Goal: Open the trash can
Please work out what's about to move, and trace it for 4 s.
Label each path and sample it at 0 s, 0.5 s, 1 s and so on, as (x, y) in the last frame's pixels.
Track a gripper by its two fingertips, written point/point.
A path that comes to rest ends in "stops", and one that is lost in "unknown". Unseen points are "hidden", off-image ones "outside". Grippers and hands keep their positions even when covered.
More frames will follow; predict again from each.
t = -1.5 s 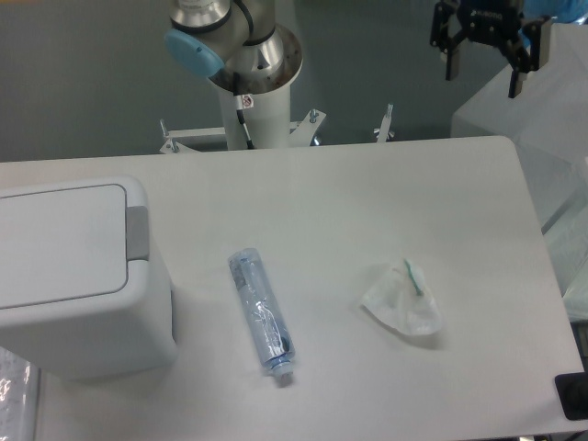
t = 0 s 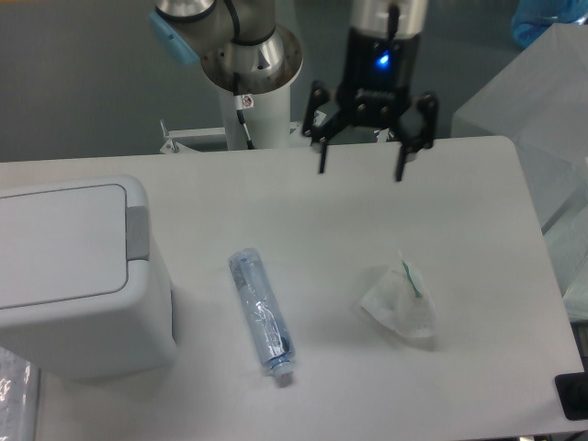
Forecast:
black two-finger gripper: (322, 173)/(398, 180) (249, 204)/(325, 214) (189, 224)/(264, 235) (152, 237)/(226, 249) (143, 241)/(217, 254) (142, 244)/(215, 256) (142, 244)/(215, 257) (197, 241)/(275, 247) (244, 238)/(326, 238)

